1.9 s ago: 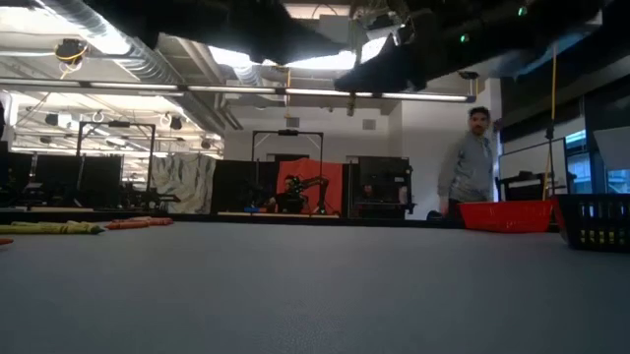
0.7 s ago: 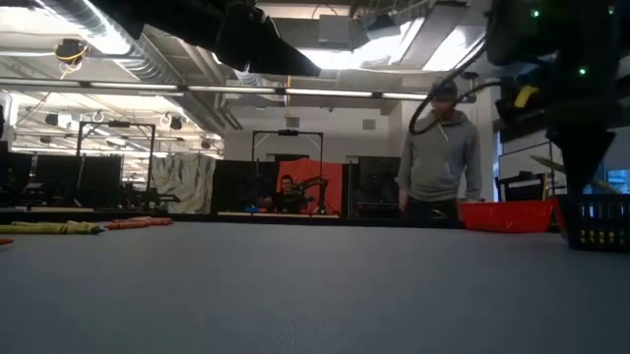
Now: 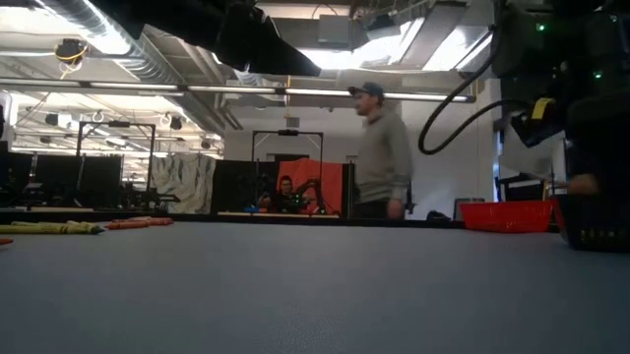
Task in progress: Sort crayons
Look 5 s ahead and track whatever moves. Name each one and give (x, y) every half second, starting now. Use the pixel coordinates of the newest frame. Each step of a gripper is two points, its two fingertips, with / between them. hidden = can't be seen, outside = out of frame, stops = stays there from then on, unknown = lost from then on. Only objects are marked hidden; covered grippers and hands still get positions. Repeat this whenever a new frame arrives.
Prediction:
red crayon: (146, 222) (146, 222) (146, 222) (146, 222) (146, 222) (146, 222) (155, 216) (198, 175) (264, 111) (304, 75) (326, 57)
robot's left gripper: (317, 70)/(318, 70) (311, 86)/(311, 85) (229, 148)/(231, 150) (178, 185)/(182, 187) (152, 215)/(154, 218) (147, 228)/(148, 230) (149, 228)/(149, 228) (202, 178)/(202, 178) (275, 107)/(275, 107) (321, 44)/(321, 43) (340, 34)/(340, 34)
robot's right gripper: outside (466, 141)/(470, 144) (393, 110)/(398, 114) (391, 107)/(396, 111) (392, 107)/(396, 111) (392, 107)/(396, 111) (392, 108)/(396, 112) (393, 110)/(398, 116) (385, 107)/(391, 112) (346, 90)/(351, 96) (325, 57)/(326, 71)

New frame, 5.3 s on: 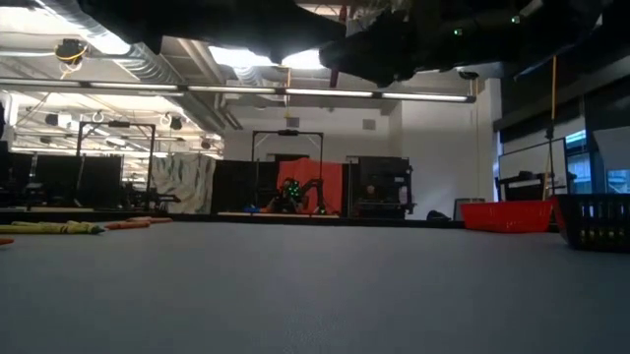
red crayon: (339, 46) (341, 49) (403, 20) (576, 12) hidden hidden hidden hidden hidden hidden hidden
robot's left gripper: (342, 33)/(342, 32) (342, 32)/(342, 31) (327, 53)/(326, 49) (326, 57)/(325, 52) (329, 53)/(328, 50) (329, 58)/(329, 56) (329, 60)/(328, 56) (306, 102)/(305, 97) (228, 121)/(236, 121) (165, 176)/(176, 177) (133, 217)/(143, 220)
robot's right gripper: (321, 53)/(320, 60) (324, 65)/(324, 66) (395, 50)/(394, 51) outside outside outside outside (441, 116)/(445, 115) (387, 145)/(395, 138) (370, 171)/(378, 164) (368, 175)/(375, 168)

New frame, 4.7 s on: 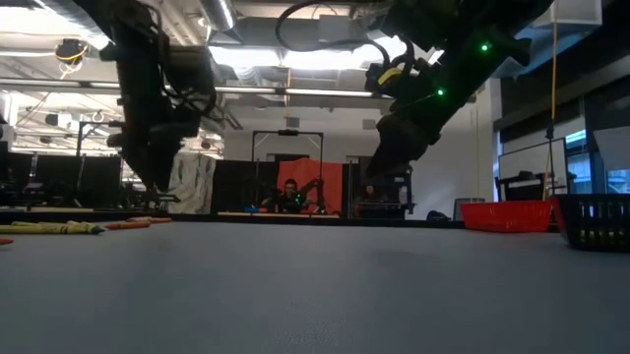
orange crayon: (127, 225) (131, 225) (134, 224) (193, 201) (269, 143) (302, 75) (316, 54) (327, 62) (354, 73) (416, 107) (468, 156)
robot's left gripper: (151, 192)/(161, 193) (121, 231)/(130, 234) (135, 234)/(136, 234) (204, 204)/(205, 204) (288, 138)/(288, 138) (308, 53)/(308, 52) (321, 45)/(320, 45) (329, 54)/(329, 54) (326, 69)/(325, 65) (310, 99)/(311, 97) (310, 98)/(311, 96)
robot's right gripper: (368, 175)/(375, 168) (368, 175)/(375, 169) (370, 175)/(377, 168) (367, 179)/(373, 172) (385, 160)/(387, 156) (350, 108)/(351, 112) (323, 70)/(324, 79) (307, 79)/(308, 80) (326, 96)/(326, 96) (420, 116)/(421, 116) (474, 172)/(476, 172)

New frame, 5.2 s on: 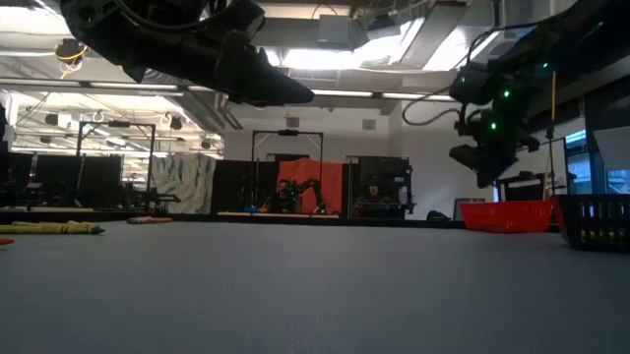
orange crayon: (483, 177) (496, 203) hidden hidden hidden hidden hidden hidden hidden hidden hidden
robot's left gripper: (310, 98)/(311, 96) (310, 98)/(311, 96) (310, 98)/(311, 96) (310, 100)/(311, 97) (278, 135)/(284, 135) (208, 162)/(217, 166) (174, 198)/(186, 200) (167, 217)/(180, 219) (162, 218)/(174, 221) (168, 224)/(179, 225) (175, 226)/(178, 226)
robot's right gripper: (481, 186)/(483, 185) (490, 204)/(493, 203) (475, 185)/(489, 181) (405, 123)/(416, 126) (388, 104)/(396, 110) (388, 105)/(396, 111) (388, 106)/(396, 111) (388, 112)/(395, 116) stops

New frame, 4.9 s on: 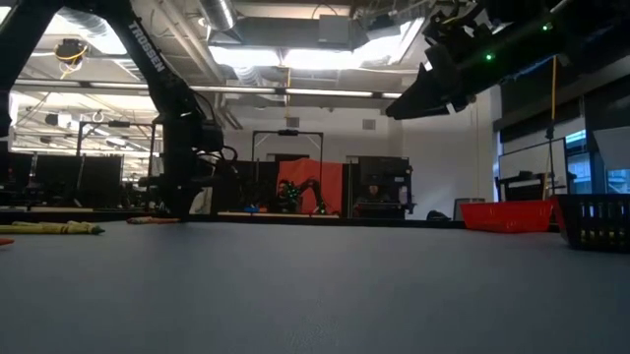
orange crayon: (160, 220) (177, 211) (259, 129) (296, 84) (305, 76) (313, 68) (368, 82) (433, 118) (468, 163) (495, 200) hidden
robot's left gripper: (174, 225)/(178, 226) (190, 211)/(191, 211) (273, 117)/(273, 117) (307, 61)/(307, 61) (320, 35)/(320, 35) (320, 34)/(320, 33) (315, 66)/(316, 62) (308, 83)/(311, 81) (308, 84)/(311, 82) (307, 86)/(310, 84) (297, 97)/(302, 97)
robot's right gripper: (387, 113)/(394, 117) (386, 113)/(394, 117) (383, 105)/(390, 110) (354, 88)/(358, 97) (318, 69)/(318, 80) (293, 80)/(293, 81) (349, 96)/(349, 97) (440, 142)/(442, 141) (478, 182)/(480, 182) (489, 200)/(495, 198) (430, 146)/(442, 146)

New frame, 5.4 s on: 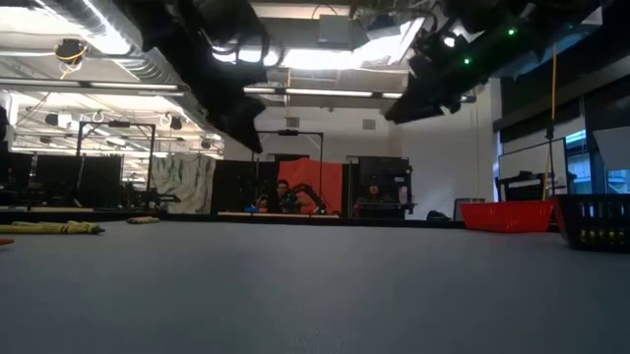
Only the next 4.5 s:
yellow-green crayon: (144, 220) (144, 220) (144, 220) (144, 220) (144, 220) (148, 221) (157, 222) (165, 222) stops
robot's left gripper: (252, 148)/(258, 151) (191, 167)/(198, 170) (154, 188)/(161, 193) (133, 205)/(140, 211) (131, 210)/(138, 215) (132, 213)/(139, 219) (132, 217)/(139, 222) (141, 221)/(147, 225) (143, 222)/(144, 223) (176, 172)/(177, 172)
robot's right gripper: (386, 118)/(395, 122) (372, 108)/(379, 113) (373, 111)/(380, 116) (373, 112)/(380, 116) (372, 116)/(378, 120) stops

